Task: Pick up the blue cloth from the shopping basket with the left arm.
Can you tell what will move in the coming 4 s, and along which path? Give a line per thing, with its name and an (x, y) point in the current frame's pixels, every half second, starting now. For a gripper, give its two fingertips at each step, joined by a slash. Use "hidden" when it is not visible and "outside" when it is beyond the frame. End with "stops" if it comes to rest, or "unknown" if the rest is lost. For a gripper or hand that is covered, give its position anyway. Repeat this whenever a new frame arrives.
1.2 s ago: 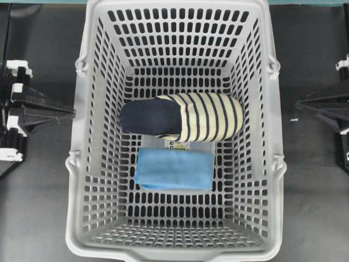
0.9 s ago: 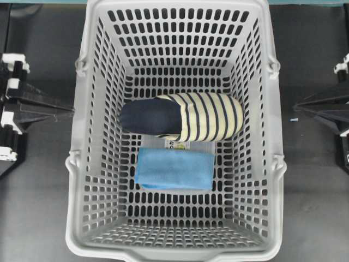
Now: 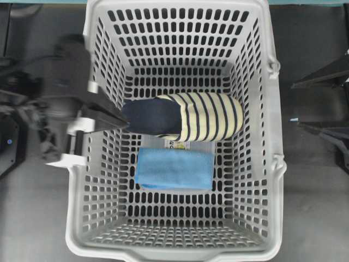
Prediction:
blue cloth: (174, 169) (174, 169) (174, 169) (174, 170) (173, 169) (174, 159) (172, 152) stops
robot's left gripper: (144, 119)/(143, 125) (193, 130)/(188, 176) (198, 146)/(193, 186) (189, 150)/(185, 187) (190, 164)/(188, 175) (198, 150)/(197, 162) (196, 143)/(195, 157) stops

